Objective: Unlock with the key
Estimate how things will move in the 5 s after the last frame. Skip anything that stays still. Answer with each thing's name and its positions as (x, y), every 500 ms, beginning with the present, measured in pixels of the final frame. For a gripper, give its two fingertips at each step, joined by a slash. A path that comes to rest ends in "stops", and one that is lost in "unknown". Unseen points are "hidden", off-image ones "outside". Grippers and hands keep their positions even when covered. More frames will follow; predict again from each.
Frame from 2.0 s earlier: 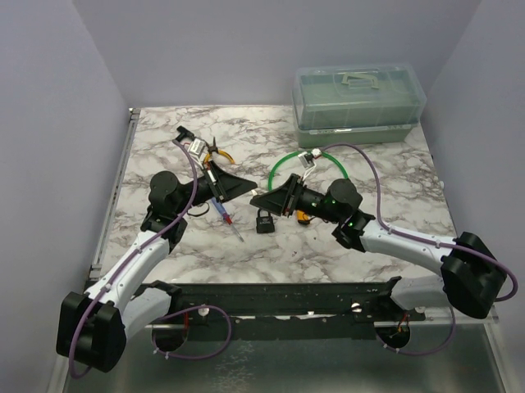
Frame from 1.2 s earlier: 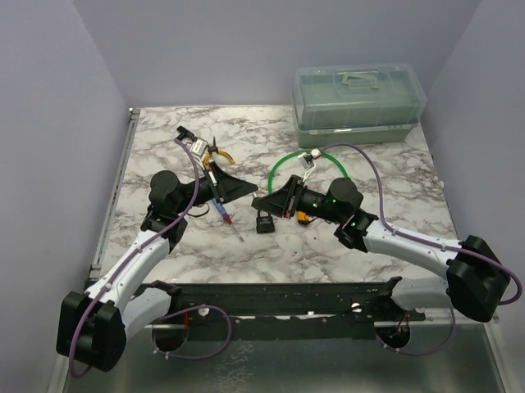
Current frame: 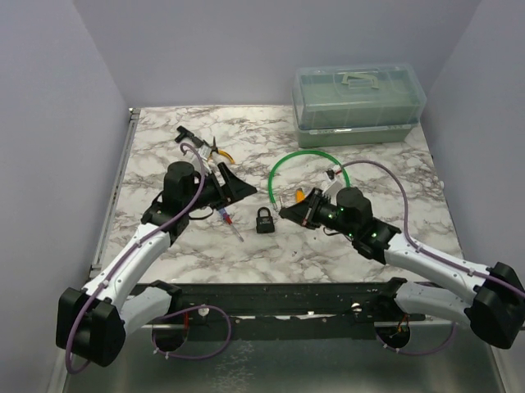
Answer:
black padlock: (265, 222) (265, 222) (265, 222) (265, 222) (265, 222) (265, 222) (264, 221) (260, 215) (256, 206) (251, 197) (248, 193)
small key with black head: (281, 209) (305, 210) (311, 216) (315, 219) (316, 220) (316, 220) (315, 220) (313, 221) (307, 219) (297, 214) (274, 207)
robot's left gripper: (243, 195)/(256, 189) (256, 205)/(277, 202) (254, 216)/(278, 215) (255, 219)/(277, 219) (255, 220)/(274, 221) (256, 220)/(274, 220) (258, 220)/(272, 220) (257, 219)/(272, 219) (250, 203)/(265, 201) (246, 192)/(260, 189) (244, 192)/(257, 185)
robot's right gripper: (282, 212)/(282, 212) (304, 212)/(304, 212) (312, 221)/(312, 221) (315, 223)/(315, 223) (316, 223)/(316, 223) (316, 224)/(316, 224) (315, 224)/(316, 225) (315, 225)/(315, 226) (307, 222)/(307, 222) (297, 217)/(297, 217) (273, 212)/(273, 212)

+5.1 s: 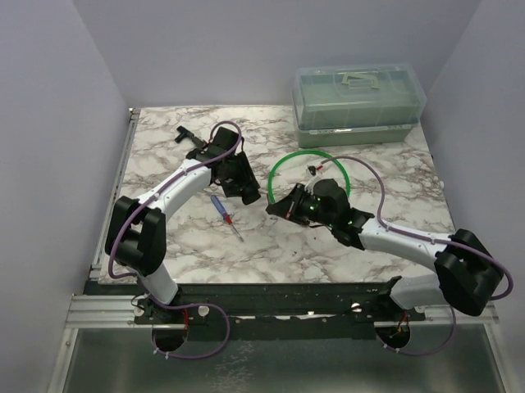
black padlock: (248, 192) (237, 198) (224, 206) (225, 204) (234, 200) (238, 199) stops
small key with black head: (269, 205) (265, 208) (262, 224) (252, 228) (241, 224) (239, 221) (242, 221) stops
robot's left gripper: (245, 193)/(258, 185) (228, 196)/(243, 191) (212, 206)/(226, 208) (213, 202)/(228, 203) (225, 198)/(240, 197) (228, 199)/(244, 197) stops
robot's right gripper: (268, 209)/(269, 209) (267, 210)/(267, 211) (260, 229)/(260, 229) (252, 235)/(252, 235) (239, 230)/(240, 230) (237, 226)/(237, 226) (242, 226)/(242, 226) (242, 225)/(242, 225) stops

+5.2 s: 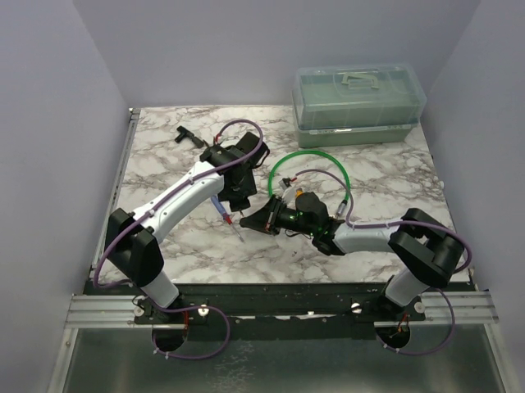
black padlock: (239, 199) (242, 196) (245, 194) (247, 195) (249, 196) (254, 196) (258, 195) (261, 194) (263, 192) (265, 188) (267, 181)
small key with black head: (244, 218) (246, 214) (249, 209) (251, 209) (252, 210) (257, 210) (262, 210) (264, 209) (267, 208) (268, 206) (269, 199)
robot's left gripper: (231, 199)/(248, 195) (234, 197)/(250, 192) (241, 195)/(256, 190) (241, 194)/(257, 190) (243, 197)/(259, 192) (248, 196)/(263, 192) (254, 197)/(268, 192) (258, 197)/(272, 192) (261, 193)/(275, 189) (262, 188)/(275, 185) (263, 182)/(275, 180)
robot's right gripper: (242, 221)/(242, 221) (244, 218)/(244, 218) (249, 210)/(249, 210) (249, 210)/(250, 210) (251, 212)/(251, 212) (255, 212)/(255, 212) (261, 213)/(261, 213) (264, 213)/(264, 213) (266, 211)/(266, 211) (266, 207)/(266, 207) (267, 203)/(267, 203)

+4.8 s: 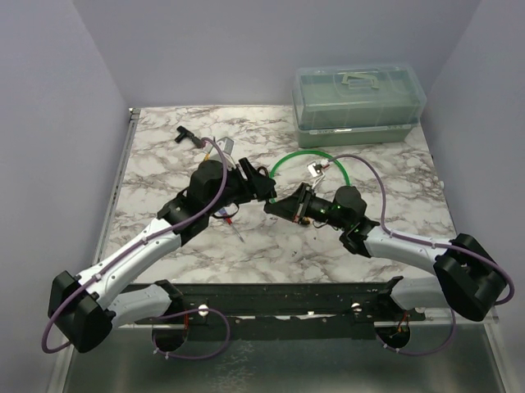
black padlock: (266, 186) (269, 176) (271, 169) (268, 172) (279, 165) (283, 165) (282, 165) (278, 163) (275, 165) stops
small key with black head: (268, 204) (271, 194) (273, 186) (272, 190) (281, 182) (285, 182) (283, 182) (280, 180) (276, 182) stops
robot's left gripper: (263, 186)/(275, 183) (266, 178)/(276, 177) (266, 175)/(275, 174) (264, 181)/(282, 181) (264, 190)/(285, 183) (265, 178)/(287, 168) (266, 176)/(289, 165) (268, 177)/(290, 166) (272, 172)/(287, 166) (273, 173)/(288, 168) (277, 169)/(290, 167)
robot's right gripper: (266, 206)/(266, 206) (270, 191)/(270, 191) (269, 190)/(270, 190) (270, 193)/(270, 193) (277, 183)/(277, 183) (282, 185)/(282, 184) (281, 185)/(281, 185) (276, 183)/(276, 183) (273, 184)/(273, 184) stops

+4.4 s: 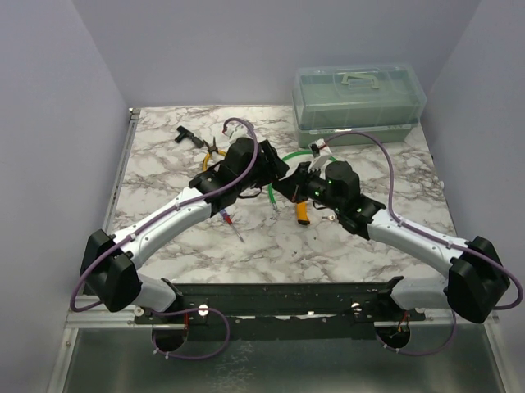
black padlock: (275, 165) (272, 164) (270, 164) (268, 166) (258, 180) (257, 182) (257, 181) (258, 183) (259, 184) (261, 187) (264, 196)
small key with black head: (276, 182) (274, 183) (272, 185) (270, 188) (263, 202) (263, 202) (264, 201) hidden hidden hidden hidden
robot's left gripper: (272, 173)/(288, 167) (275, 171)/(289, 168) (278, 166)/(289, 167) (273, 174)/(285, 173) (259, 188)/(272, 183) (259, 192)/(270, 182) (262, 190)/(272, 178) (264, 190)/(272, 177) (264, 190)/(272, 177) (258, 191)/(271, 171) (241, 186)/(251, 173)
robot's right gripper: (274, 185)/(274, 185) (271, 186)/(271, 186) (270, 184)/(270, 184) (267, 192)/(267, 190) (270, 203)/(279, 194) (267, 202)/(280, 192) (253, 198)/(270, 191) (256, 188)/(270, 184) (258, 186)/(264, 184) (262, 190)/(269, 188) (267, 202)/(272, 199)

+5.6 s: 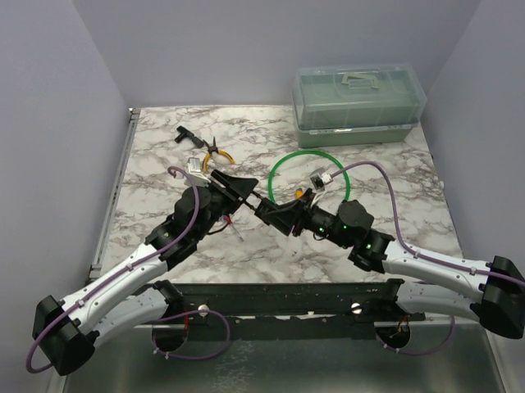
black padlock: (262, 207) (261, 204) (261, 203) (265, 209) (265, 221) (261, 220) (260, 205) (269, 200) (281, 203) (268, 220) (268, 225)
robot's left gripper: (250, 186)/(256, 180) (256, 190)/(260, 188) (250, 199)/(269, 191) (256, 203)/(277, 197) (246, 195)/(266, 190) (252, 204)/(264, 201) (255, 209)/(264, 207) (238, 208)/(259, 205) (197, 189)/(225, 187) (185, 189)/(214, 186) (186, 190)/(216, 187)
robot's right gripper: (264, 214)/(268, 210) (260, 210)/(264, 204) (266, 209)/(270, 203) (273, 213)/(278, 206) (272, 231)/(275, 224) (266, 225)/(268, 217) (263, 209)/(267, 202) (280, 195)/(286, 191) (284, 207)/(291, 206) (269, 220)/(275, 220) (269, 223)/(275, 225)

